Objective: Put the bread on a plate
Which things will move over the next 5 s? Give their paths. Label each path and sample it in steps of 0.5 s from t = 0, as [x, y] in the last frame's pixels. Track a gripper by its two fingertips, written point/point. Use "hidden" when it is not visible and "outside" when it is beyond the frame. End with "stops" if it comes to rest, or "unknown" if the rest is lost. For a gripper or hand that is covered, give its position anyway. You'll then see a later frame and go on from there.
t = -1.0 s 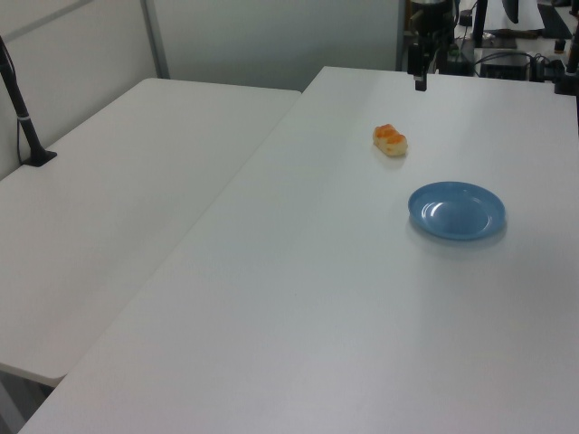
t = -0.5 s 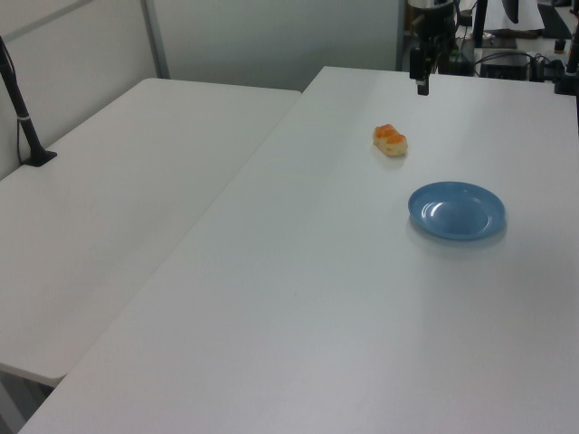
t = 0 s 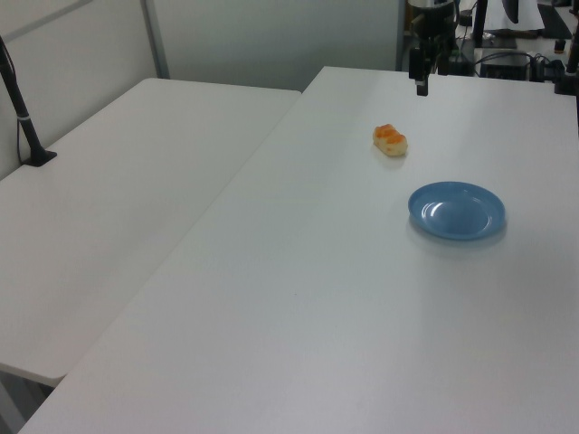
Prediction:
bread roll: [390, 140] [390, 140] [390, 140] [390, 140] [390, 140] [392, 138] [394, 123] [405, 122] [422, 168] [442, 197] [449, 212]
gripper: [444, 76]/[425, 95] [444, 76]/[425, 95] [428, 77]/[403, 92] [415, 100]/[387, 110] [405, 127]/[376, 135] [401, 138]/[383, 144] [396, 123]/[392, 125] [406, 115]/[399, 119] [423, 173]/[418, 180] [443, 192]/[438, 204] [442, 174]/[431, 197]

